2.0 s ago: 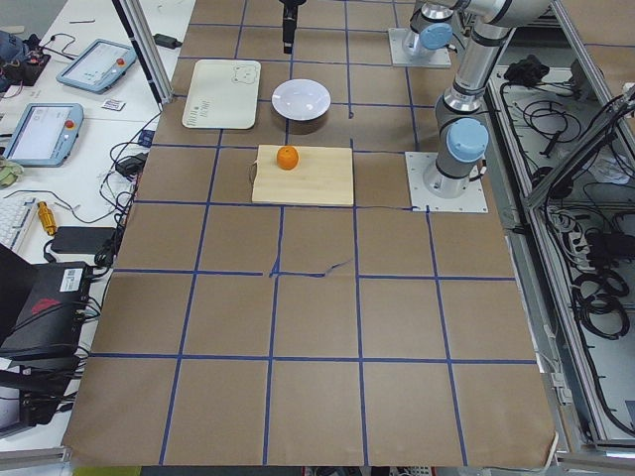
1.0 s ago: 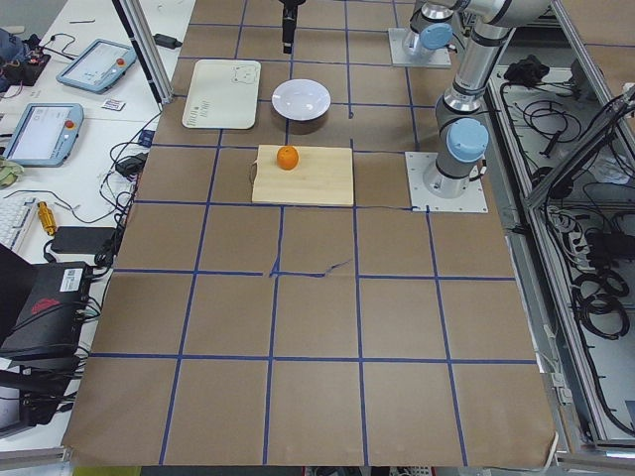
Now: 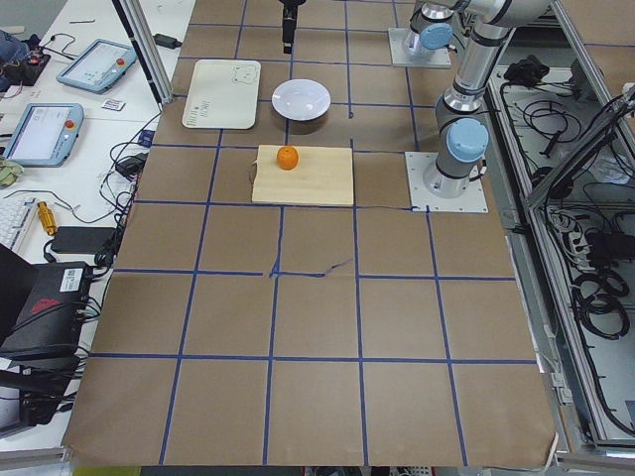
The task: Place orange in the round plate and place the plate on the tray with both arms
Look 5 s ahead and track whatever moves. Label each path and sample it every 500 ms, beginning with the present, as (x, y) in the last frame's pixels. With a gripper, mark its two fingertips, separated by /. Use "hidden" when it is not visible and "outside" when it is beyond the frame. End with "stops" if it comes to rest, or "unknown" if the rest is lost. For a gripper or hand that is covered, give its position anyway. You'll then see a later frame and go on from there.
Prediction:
orange: (288, 158) (288, 158) (288, 158) (288, 158) (288, 158) (288, 158) (288, 157) (288, 157) (288, 152) (287, 131) (292, 116)
robot's left gripper: (289, 56)/(290, 36) (289, 56)/(290, 37) (288, 57)/(290, 38) (285, 77)/(286, 58) (274, 127)/(275, 108) (277, 150)/(278, 131) (283, 160)/(283, 141) (284, 165)/(285, 146) (287, 164)/(287, 150) (283, 148)/(283, 134) (292, 111)/(290, 98)

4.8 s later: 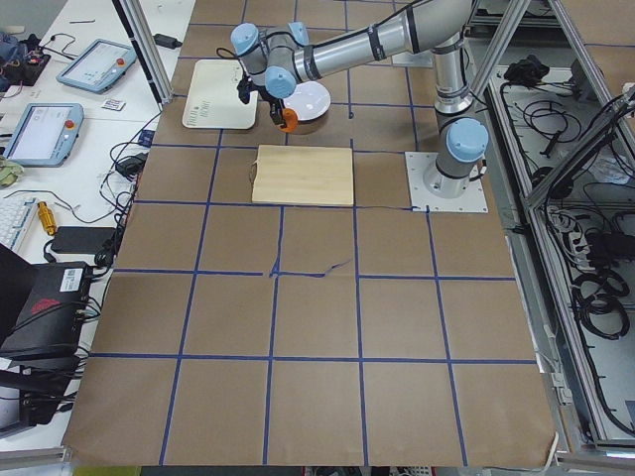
orange: (287, 120) (297, 112) (307, 104) (309, 101) (307, 100) (306, 100) (306, 100) (306, 100) (306, 100) (305, 100) (298, 92)
robot's left gripper: (286, 127)/(286, 113) (295, 102)/(292, 89) (298, 104)/(296, 90) (294, 98)/(290, 81) (281, 88)/(279, 70) (283, 61)/(284, 41) (288, 57)/(289, 37) (299, 62)/(299, 42) stops
robot's right gripper: outside outside outside outside (283, 31)/(286, 22) (290, 63)/(292, 59) (296, 79)/(298, 77) (301, 86)/(303, 84) (302, 89)/(306, 88) (305, 92)/(310, 91) (307, 94)/(308, 94)

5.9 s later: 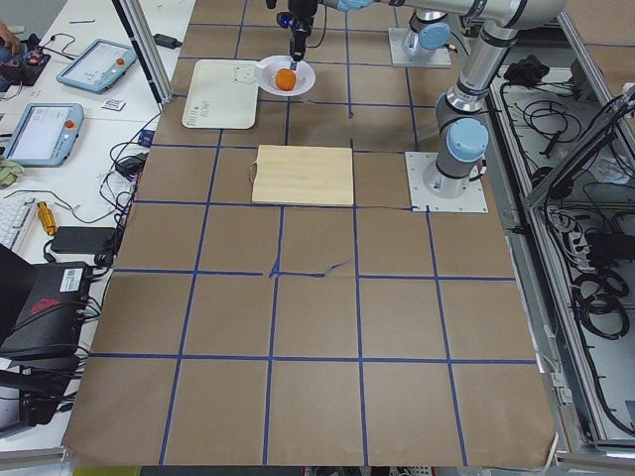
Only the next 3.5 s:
orange: (286, 79) (257, 80) (229, 80) (203, 81) stops
white round plate: (285, 76) (258, 76) (232, 76) (209, 77) (210, 79) stops
robot's right gripper: (294, 73)/(294, 74) (268, 62)/(269, 62) (233, 64)/(234, 64) (223, 72)/(225, 72) (227, 75)/(230, 75) (235, 65)/(250, 66) (251, 44)/(261, 36) (270, 12)/outside

